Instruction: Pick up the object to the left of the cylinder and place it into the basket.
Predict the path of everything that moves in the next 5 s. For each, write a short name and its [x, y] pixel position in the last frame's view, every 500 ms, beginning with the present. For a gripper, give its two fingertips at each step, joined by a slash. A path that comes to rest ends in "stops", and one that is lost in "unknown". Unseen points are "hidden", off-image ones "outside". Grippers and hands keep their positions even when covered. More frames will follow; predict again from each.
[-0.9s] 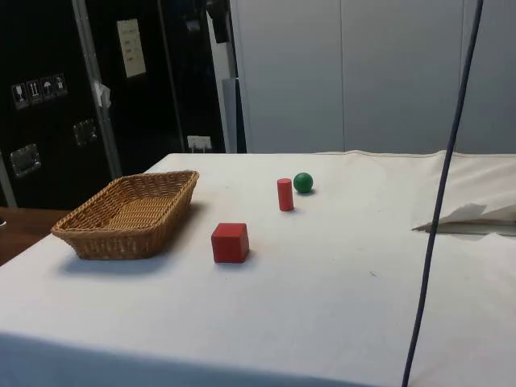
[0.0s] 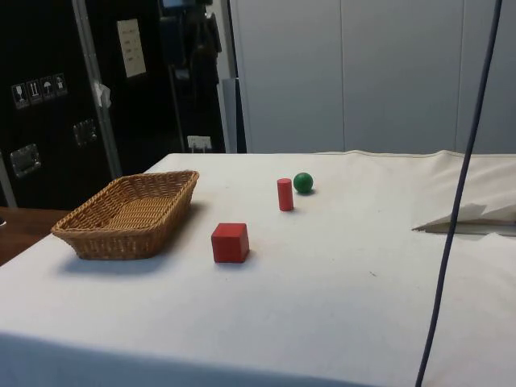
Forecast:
red cube: [231, 243] [231, 243] [231, 243] [231, 243] [231, 243] [231, 243] [233, 239] [224, 230] [202, 202] [179, 179] [156, 176]
black robot gripper: [188, 99]/[211, 83] [198, 132]/[220, 115] [206, 164]/[226, 144] [210, 192]/[228, 169] [215, 220]/[232, 193] [220, 244]/[236, 214] [228, 252]/[237, 228] [218, 244]/[228, 219] [195, 214]/[207, 193] [172, 192]/[185, 171] [148, 188]/[163, 167]

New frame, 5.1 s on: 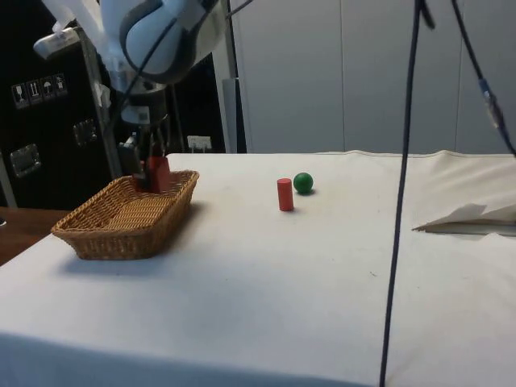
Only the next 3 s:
red cube: [152, 175] [132, 191] [127, 208] stops
black robot gripper: [143, 187]/[159, 166] [123, 202]/[139, 181] [119, 221]/[135, 198] [111, 221]/[138, 193] [113, 203]/[139, 176] [114, 185]/[141, 160] [115, 168]/[143, 143]

